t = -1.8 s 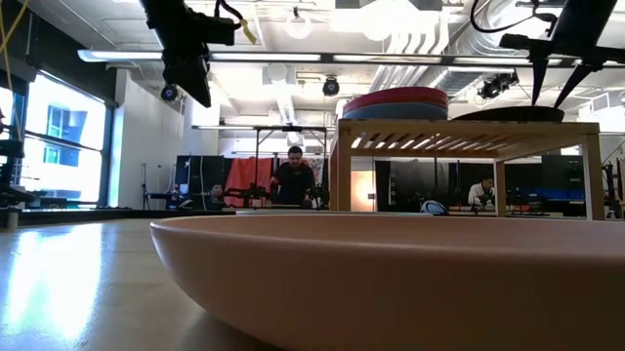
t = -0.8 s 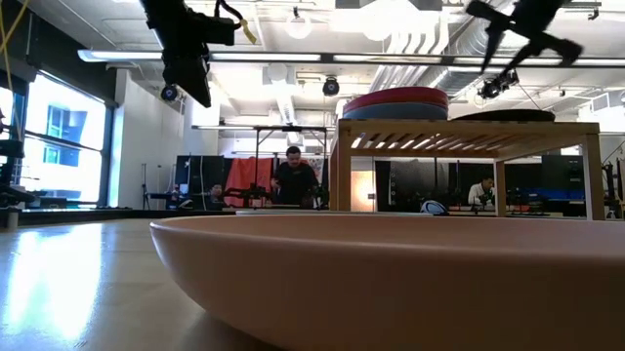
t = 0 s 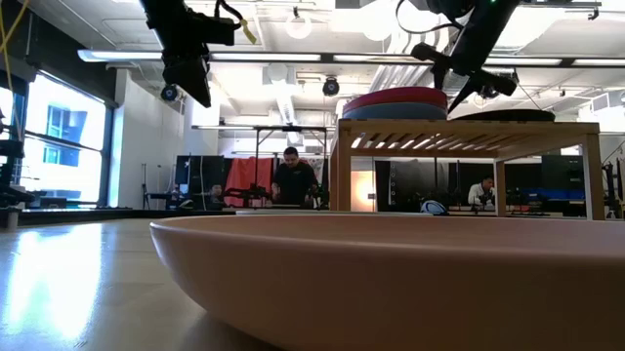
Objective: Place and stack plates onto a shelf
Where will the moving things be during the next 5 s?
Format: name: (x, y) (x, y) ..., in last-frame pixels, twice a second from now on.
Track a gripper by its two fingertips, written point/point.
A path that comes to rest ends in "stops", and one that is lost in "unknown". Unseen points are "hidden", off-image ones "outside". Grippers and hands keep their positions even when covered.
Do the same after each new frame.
pink plate: (414, 280) (414, 280) (414, 280) (414, 280) (414, 280) (414, 280) (414, 280) (414, 280) (414, 280) (418, 279) (436, 275)
robot's left gripper: (211, 100)/(211, 105) (211, 100)/(211, 105) (210, 100)/(210, 106) (213, 109)/(212, 112) (212, 113)/(211, 112) (205, 110)/(209, 104) (198, 104)/(204, 95) (186, 93)/(193, 83) (182, 91)/(189, 80) (187, 93)/(194, 83) (187, 93)/(194, 83)
robot's right gripper: (433, 108)/(443, 113) (426, 108)/(436, 114) (432, 97)/(442, 102) (392, 33)/(399, 44) outside/(381, 5) outside outside/(503, 21) outside/(621, 125) outside outside outside

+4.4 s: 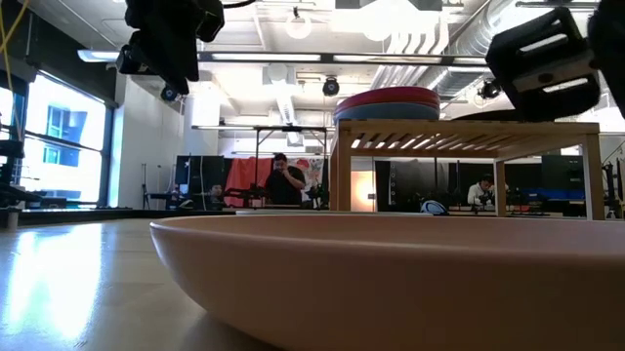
pink plate: (414, 280) (432, 276) (453, 260) (481, 195) (500, 131) (477, 71) (436, 26) (404, 2) (433, 1) (450, 6) (459, 16)
robot's left gripper: (187, 93)/(194, 83) (187, 93)/(194, 83) (189, 94)/(196, 84) (189, 94)/(196, 85) (189, 94)/(196, 85) (190, 95)/(198, 86) (190, 95)/(198, 86) (191, 96)/(196, 87) (194, 97)/(196, 89) (199, 106)/(199, 101) (204, 113)/(204, 109)
robot's right gripper: outside outside outside outside outside outside outside outside outside outside (429, 1)/(429, 1)

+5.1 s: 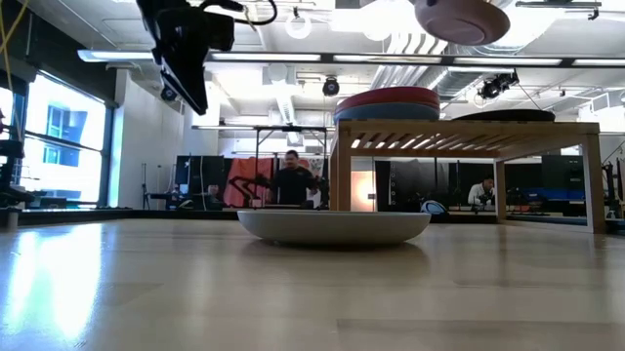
pink plate: (461, 19) (477, 47) (494, 76) (503, 95) (501, 98) (499, 101) (498, 104) (500, 108) stops
robot's left gripper: (204, 114)/(205, 110) (205, 118)/(208, 114) (206, 118)/(210, 114) (208, 117)/(213, 113) (208, 117)/(213, 113) (208, 117)/(213, 113) (208, 117)/(213, 113) (208, 117)/(213, 112) (207, 117)/(213, 111) (157, 126)/(164, 119) (84, 109)/(80, 99)
robot's right gripper: (430, 4)/(430, 4) (440, 18)/(440, 18) (478, 51)/(478, 51) (479, 93)/(479, 93) (474, 103)/(474, 103) (472, 102)/(472, 102) (472, 103)/(473, 103) (475, 103)/(479, 101) (472, 103)/(477, 104) (470, 90)/(475, 96) (452, 54)/(457, 66)

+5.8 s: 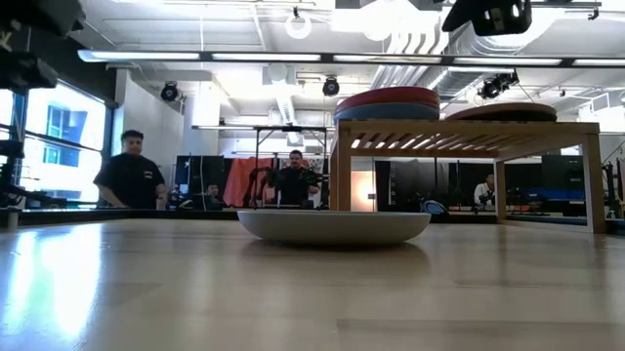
pale green plate: hidden hidden hidden hidden hidden hidden (166, 14) (206, 41) (220, 65) (225, 68) (234, 64)
robot's left gripper: outside outside outside outside outside (83, 72)/(83, 72) (193, 46)/(193, 46) (195, 70)/(195, 70) (199, 83)/(199, 83) stops
robot's right gripper: (440, 8)/(448, 29) (444, 17)/(452, 39) (438, 13)/(446, 36) (438, 13)/(446, 36) (431, 6)/(440, 29) outside outside outside outside/(341, 8) (324, 28)/(335, 41) (327, 51)/(339, 63)

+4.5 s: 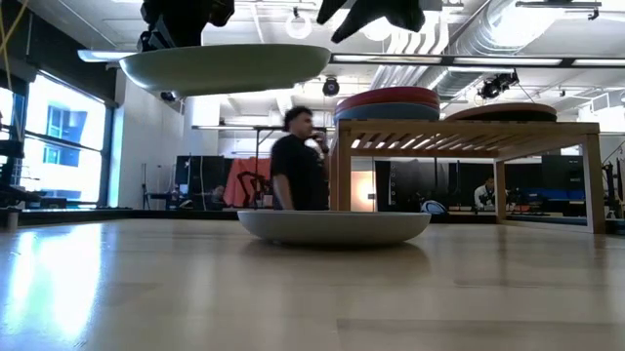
pale green plate: (225, 68) (233, 64) (249, 61) (255, 72) (256, 69) (257, 69) (270, 76) (314, 86) (381, 80) (426, 62) (452, 66)
robot's left gripper: (200, 83)/(200, 83) (201, 83)/(201, 83) (215, 78)/(215, 78) (215, 78)/(216, 77) (219, 74)/(220, 72) (218, 71)/(219, 70) (223, 83)/(226, 77) (231, 66)/(237, 56) (229, 60)/(234, 51) (233, 66)/(237, 58) (238, 84)/(243, 78)
robot's right gripper: (324, 25)/(335, 39) (326, 50)/(339, 62) (328, 58)/(337, 66) (338, 67)/(339, 67) (340, 67)/(340, 67) (340, 66)/(340, 66) (341, 66)/(341, 66) (380, 84)/(380, 84) (420, 64)/(420, 64) (457, 48)/(457, 48) (488, 54)/(488, 54)

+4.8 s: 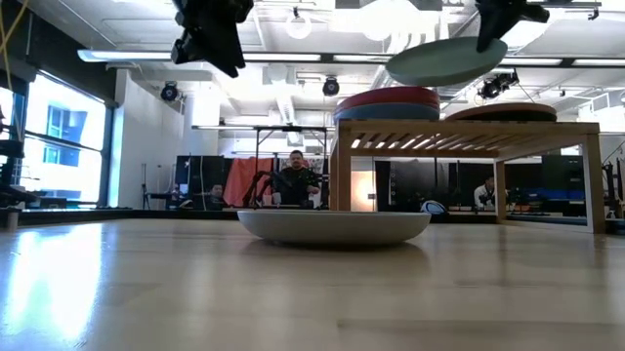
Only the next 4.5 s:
pale green plate: (446, 62) (461, 71) (492, 50) (492, 75) (492, 97) (494, 102) (495, 106) stops
robot's left gripper: (237, 76)/(242, 69) (237, 92)/(241, 88) (233, 100)/(235, 98) stops
robot's right gripper: (478, 52)/(478, 52) (499, 59)/(499, 59) (536, 39)/(536, 39) (560, 56)/(560, 56) (533, 100)/(533, 100) (540, 107)/(540, 107) (543, 108)/(543, 108) (533, 105)/(545, 110) (534, 97)/(547, 102) (523, 92)/(536, 99)

